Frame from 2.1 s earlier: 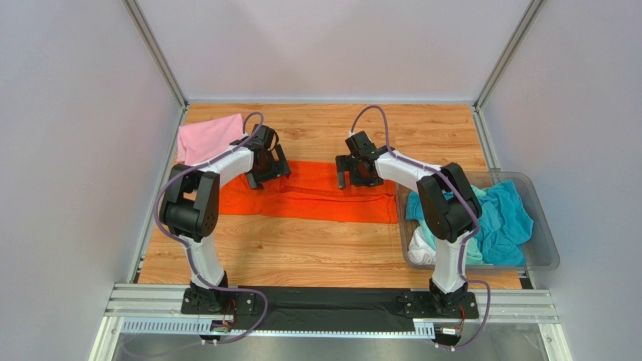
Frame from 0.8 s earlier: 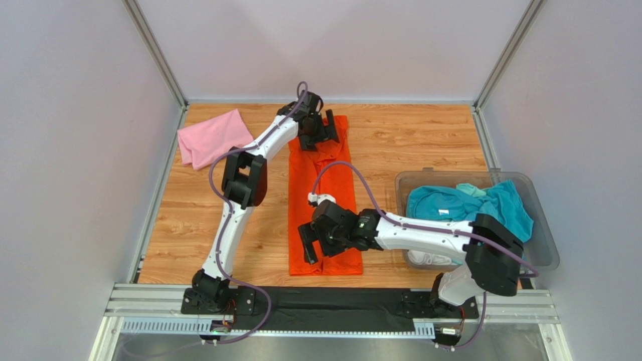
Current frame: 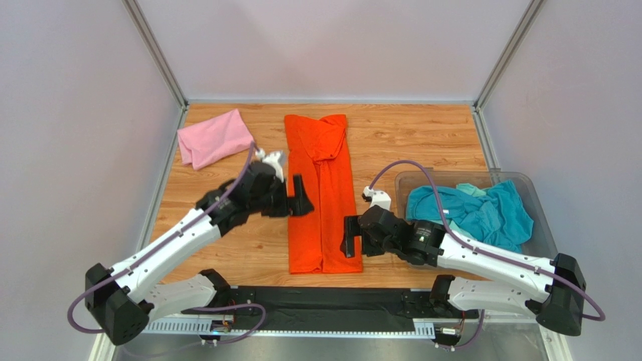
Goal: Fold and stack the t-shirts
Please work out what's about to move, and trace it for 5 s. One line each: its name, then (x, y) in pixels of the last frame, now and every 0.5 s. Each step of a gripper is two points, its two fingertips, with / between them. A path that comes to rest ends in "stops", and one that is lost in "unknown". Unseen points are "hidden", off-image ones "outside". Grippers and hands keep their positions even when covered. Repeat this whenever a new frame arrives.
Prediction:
orange t-shirt: (322, 195) (322, 195) (322, 195) (322, 195) (322, 195) (320, 198) (321, 182) (320, 171) stops
robot's left gripper: (288, 209)/(313, 208) (279, 265)/(297, 263) (291, 271)/(294, 271) (294, 270)/(294, 270) (292, 272)/(292, 272) (289, 270)/(289, 270) (294, 233)/(294, 233) (291, 188)/(291, 188) (292, 167)/(292, 167) (285, 168)/(298, 166) (270, 184)/(295, 178)
robot's right gripper: (342, 247)/(370, 243) (344, 264)/(371, 262) (343, 266)/(370, 265) (348, 268)/(366, 268) (354, 273)/(355, 273) (353, 271)/(353, 271) (351, 230)/(351, 230) (347, 186)/(347, 186) (345, 163)/(345, 163) (340, 162)/(352, 163) (337, 186)/(362, 188)

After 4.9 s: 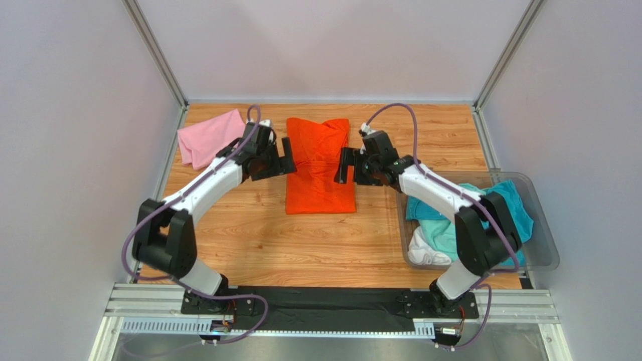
orange t-shirt: (320, 166) (320, 166) (320, 166) (315, 174) (300, 202) (297, 206) (296, 208) (300, 221) (302, 220) (302, 216) (302, 213)
robot's left gripper: (271, 176)/(296, 170) (276, 215)/(294, 209) (292, 214)/(293, 214) (288, 223)/(288, 223) (277, 236)/(277, 236) (270, 252)/(270, 252) (268, 254)/(268, 254) (263, 246)/(263, 246) (260, 218)/(260, 218) (266, 188)/(266, 188) (271, 181)/(271, 181)
robot's right gripper: (336, 179)/(361, 181) (342, 203)/(366, 207) (348, 209)/(360, 211) (345, 219)/(345, 219) (340, 254)/(340, 254) (333, 260)/(340, 258) (328, 261)/(328, 261) (325, 272)/(325, 272) (332, 245)/(332, 245) (342, 207)/(342, 207) (340, 195)/(340, 195)

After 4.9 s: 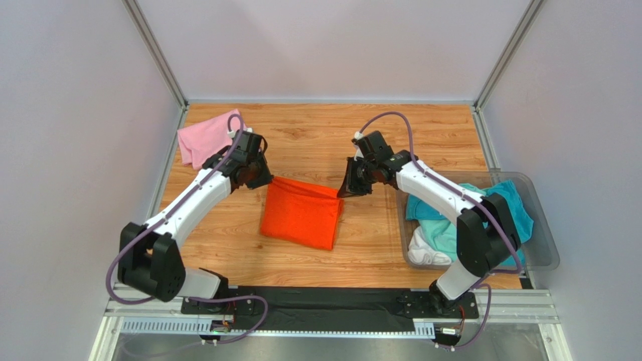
orange t-shirt: (302, 213) (302, 213) (302, 213) (304, 213) (304, 213) (304, 213) (305, 213) (311, 211) (303, 190) (275, 161) (249, 141)
robot's left gripper: (270, 181)/(270, 181) (263, 184)/(287, 175) (270, 208)/(292, 198) (274, 228)/(295, 218) (261, 216)/(284, 209) (253, 213)/(278, 204) (264, 212)/(283, 207) (289, 204)/(291, 204) (281, 184)/(281, 184) (258, 141)/(258, 141) (231, 127)/(231, 127)
robot's right gripper: (340, 195)/(340, 195) (329, 187)/(351, 191) (311, 201)/(334, 203) (306, 208)/(330, 211) (320, 196)/(346, 194) (350, 222)/(375, 219) (351, 224)/(376, 221) (354, 224)/(380, 220) (361, 218)/(388, 213) (369, 211)/(399, 206) (373, 208)/(403, 203)

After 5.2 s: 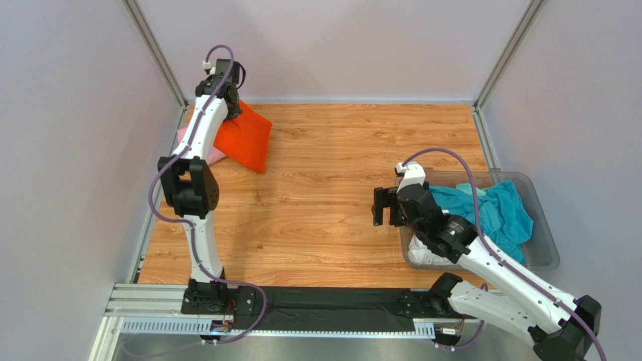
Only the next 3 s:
orange t-shirt: (242, 136) (233, 113) (222, 119) (213, 136) stops
robot's left gripper: (226, 118)/(226, 118) (221, 94)/(221, 94) (206, 101)/(206, 101) (180, 139)/(196, 128) (197, 150)/(217, 135) (241, 180)/(266, 169) (251, 214)/(272, 209)
robot's right gripper: (373, 208)/(404, 204) (374, 208)/(405, 204) (374, 209)/(404, 205) (370, 210)/(400, 205) (368, 208)/(398, 203) (374, 221)/(402, 218) (371, 227)/(398, 226)

